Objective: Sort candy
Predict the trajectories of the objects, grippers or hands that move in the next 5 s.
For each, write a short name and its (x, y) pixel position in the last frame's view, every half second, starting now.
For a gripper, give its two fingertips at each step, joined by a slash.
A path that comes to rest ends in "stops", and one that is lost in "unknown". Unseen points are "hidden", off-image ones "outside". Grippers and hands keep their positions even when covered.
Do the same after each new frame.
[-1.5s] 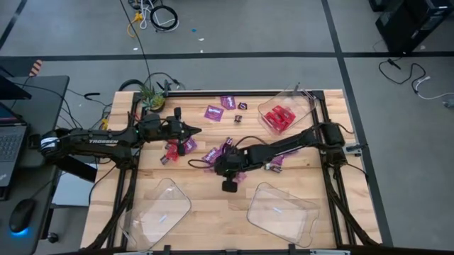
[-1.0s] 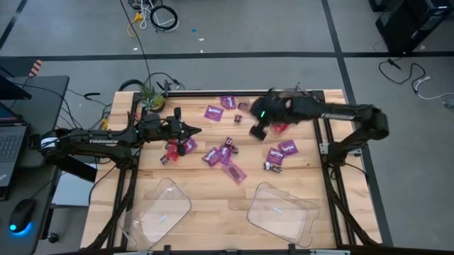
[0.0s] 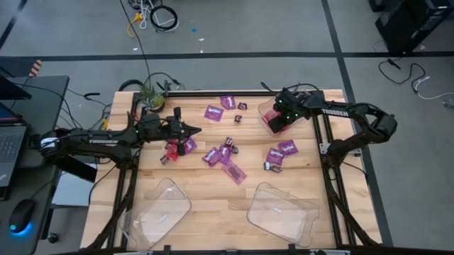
pink candy packet: (234, 172) (234, 172) (234, 172) (234, 172) (234, 172) hidden hidden hidden (283, 123) stops
robot's left gripper: (202, 130)/(202, 130) (202, 130)/(202, 130) (202, 129)/(202, 129) (202, 129)/(202, 129) (201, 128)/(201, 129) (201, 128)/(201, 129) (201, 128)/(201, 128) (201, 128)/(201, 128) (201, 129)/(201, 129) (194, 137)/(194, 137) (181, 141)/(183, 147)
robot's right gripper: (276, 124)/(279, 122) (269, 120)/(277, 113) (244, 162)/(250, 153) (232, 171)/(238, 163) (233, 172)/(237, 165) (239, 162)/(239, 161) (277, 110)/(277, 110) (277, 115)/(277, 115) (276, 118)/(279, 116) (274, 110)/(281, 104) (269, 119)/(275, 112)

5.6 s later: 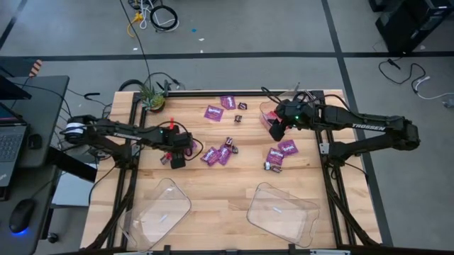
red candy packet: hidden hidden (204, 142) (211, 141) (218, 140) (227, 134) (261, 111) (277, 108) (276, 113) stops
robot's left gripper: (181, 144)/(183, 153) (184, 146)/(184, 147) (195, 139)/(195, 139) (208, 139)/(208, 139) (212, 138)/(212, 138) (212, 132)/(212, 135) (206, 116)/(208, 125) (206, 122)/(207, 130) (203, 125)/(205, 133) (192, 134)/(193, 142) (175, 144)/(178, 150)
robot's right gripper: (268, 121)/(274, 113) (268, 121)/(273, 113) (254, 133)/(258, 124) (228, 147)/(229, 136) (219, 149)/(219, 140) (221, 143)/(221, 142) (257, 114)/(258, 114) (277, 113)/(277, 113) (275, 122)/(277, 120) (281, 112)/(288, 106) (282, 113)/(287, 108)

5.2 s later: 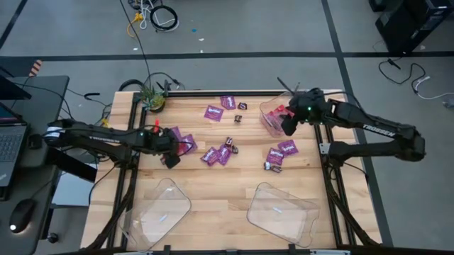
red candy packet: (175, 150) hidden hidden hidden (214, 138) (221, 141) (224, 137) (254, 111) (276, 100) (280, 105) (284, 111)
robot's left gripper: (170, 144)/(174, 150) (173, 147)/(177, 152) (175, 148)/(177, 152) (195, 145)/(195, 145) (213, 138)/(213, 138) (219, 141)/(219, 141) (220, 139)/(221, 144) (216, 137)/(217, 143) (212, 140)/(212, 141) (207, 142)/(207, 142) (206, 143)/(206, 144)
robot's right gripper: (279, 116)/(285, 109) (276, 119)/(282, 111) (275, 119)/(281, 111) (260, 128)/(265, 120) (228, 143)/(231, 134) (222, 141)/(224, 135) (225, 137)/(225, 137) (259, 109)/(259, 109) (285, 103)/(285, 103) (287, 110)/(288, 110) (287, 106)/(295, 103)

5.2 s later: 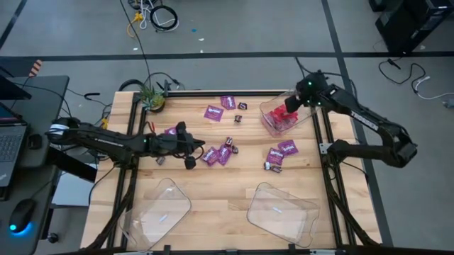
robot's left gripper: (205, 142)/(205, 143) (205, 149)/(205, 150) (204, 149)/(204, 150) (206, 144)/(206, 144) (205, 145)/(205, 145) (205, 145)/(205, 145) (205, 147)/(205, 147) (208, 152)/(209, 158) (211, 150)/(213, 160) (211, 153)/(212, 156) (209, 151)/(209, 151)
robot's right gripper: (287, 100)/(297, 96) (277, 110)/(278, 110) (253, 133)/(253, 132) (237, 147)/(240, 141) (234, 151)/(238, 143) (235, 149)/(236, 147) (235, 146)/(235, 145) (234, 151)/(235, 147) (234, 151)/(236, 145) (235, 151)/(236, 145) (229, 157)/(230, 150)

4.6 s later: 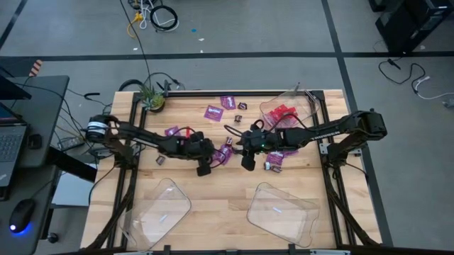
purple candy packet: (211, 157) (211, 157) (211, 157) (211, 157) (212, 157) (219, 159) (223, 161) (223, 162) (223, 163) (232, 167) (260, 188)
robot's left gripper: (212, 154)/(212, 155) (207, 150)/(207, 150) (206, 153)/(206, 153) (210, 157)/(210, 157) (212, 157)/(212, 157) (210, 144)/(211, 144) (209, 143)/(209, 143) (206, 141)/(207, 141) (205, 136)/(205, 136) (205, 131)/(205, 132) (205, 132)/(205, 132)
robot's right gripper: (235, 152)/(236, 145) (228, 160)/(228, 152) (220, 163)/(219, 155) (221, 161)/(220, 154) (220, 159)/(220, 158) (224, 159)/(224, 159) (229, 164)/(229, 161) (228, 163)/(227, 151) (227, 160)/(227, 160) (231, 158)/(231, 158) (267, 188)/(267, 188)

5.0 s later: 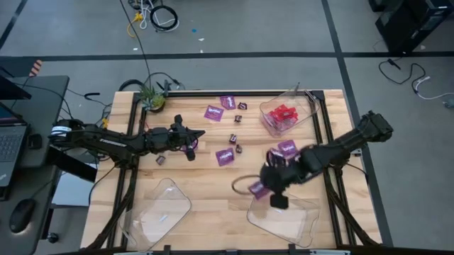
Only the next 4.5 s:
purple candy packet: (260, 188) hidden hidden (278, 198) stops
purple candy packet: (287, 148) (287, 148) (287, 148) (287, 148) hidden (287, 148) (287, 148) (286, 148) (279, 156) (274, 162)
robot's right gripper: (267, 188)/(267, 188) (283, 198)/(283, 198) (282, 202)/(282, 197) (280, 201)/(282, 190) (277, 161)/(284, 150) (283, 153)/(289, 146) (284, 150)/(289, 146) (286, 147)/(286, 147) (282, 147)/(282, 147) (275, 181)/(275, 181)

